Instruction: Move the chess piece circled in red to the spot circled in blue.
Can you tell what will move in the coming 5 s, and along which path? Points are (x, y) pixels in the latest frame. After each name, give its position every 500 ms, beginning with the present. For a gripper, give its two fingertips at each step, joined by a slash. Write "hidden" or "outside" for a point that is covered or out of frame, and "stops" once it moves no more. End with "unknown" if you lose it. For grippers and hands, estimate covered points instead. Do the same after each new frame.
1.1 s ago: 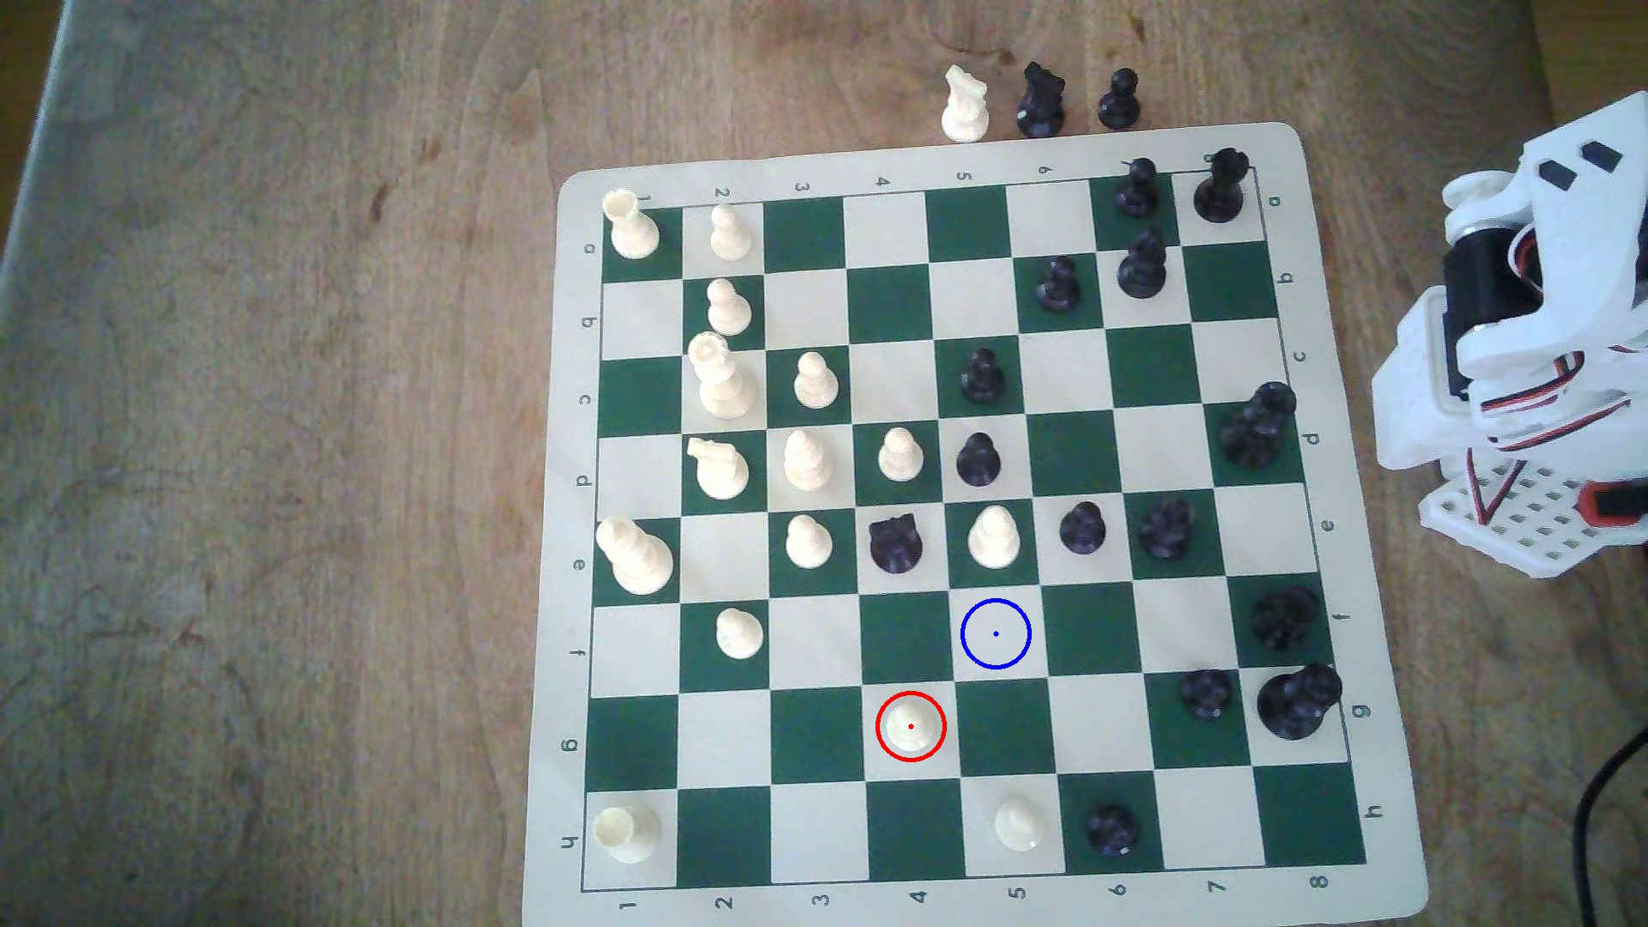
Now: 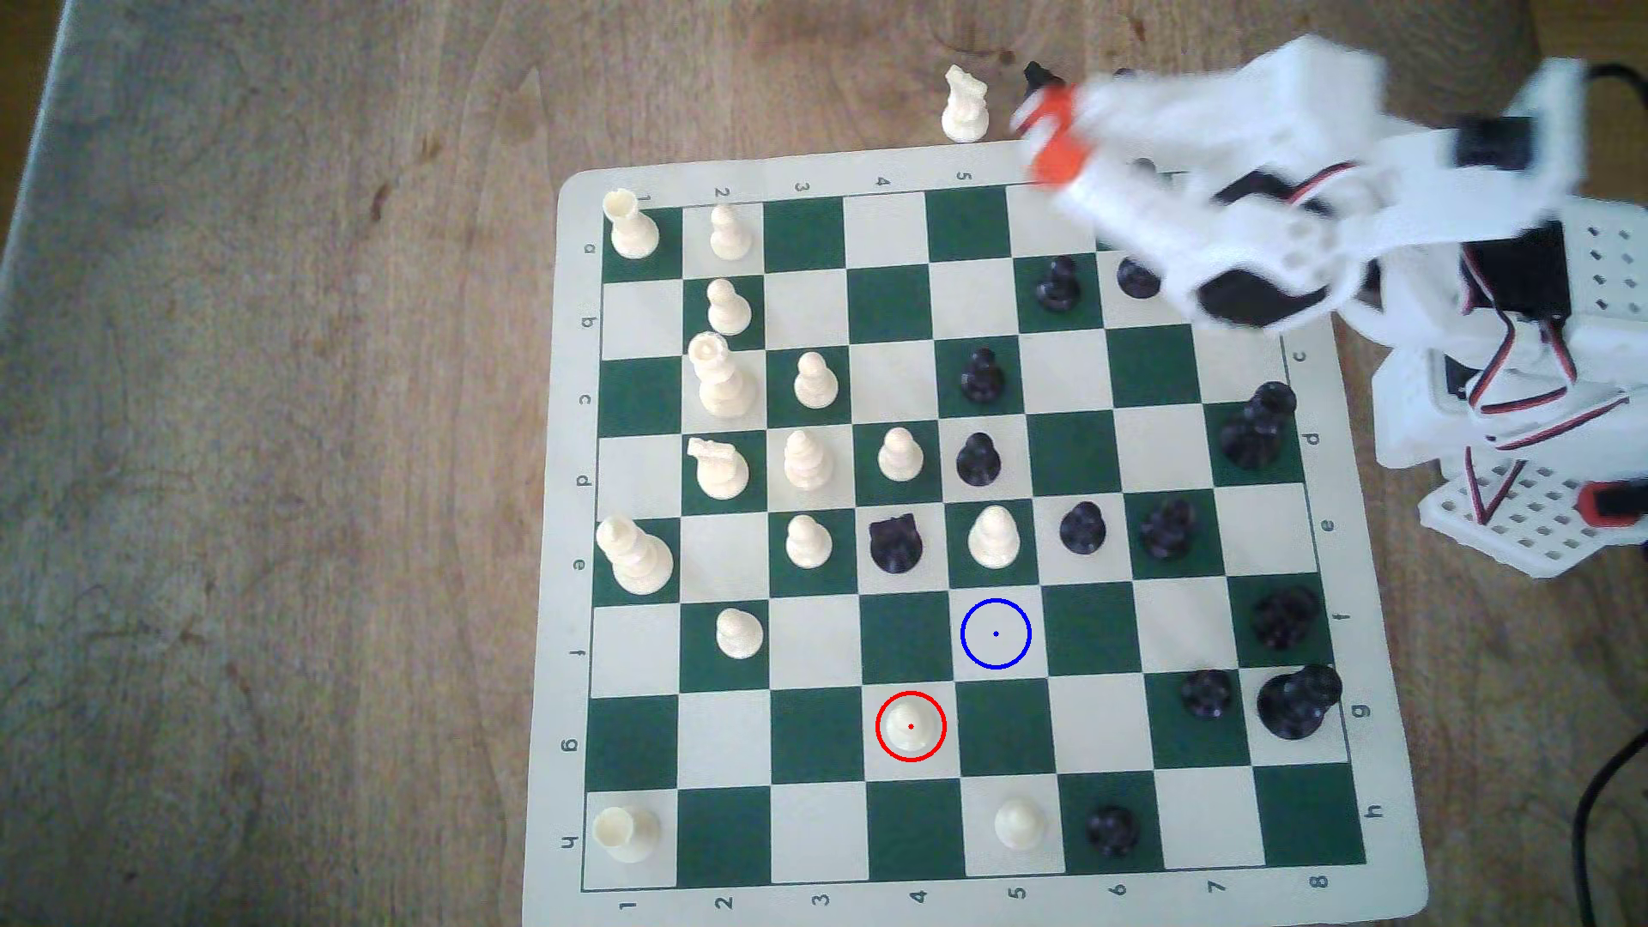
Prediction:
white pawn: (909, 726) (909, 726) (909, 726) (909, 726) (909, 726) (909, 726) (904, 724) (901, 700) (948, 663) (994, 626) (994, 629)
gripper: (1042, 105)/(1042, 106) (1010, 444)/(1010, 445) (974, 602)/(990, 634) (941, 668)/(962, 706) (906, 699)/(926, 736) (881, 721)/(902, 757) (885, 720)/(894, 736) (876, 699)/(884, 715) (965, 617)/(973, 633) stops

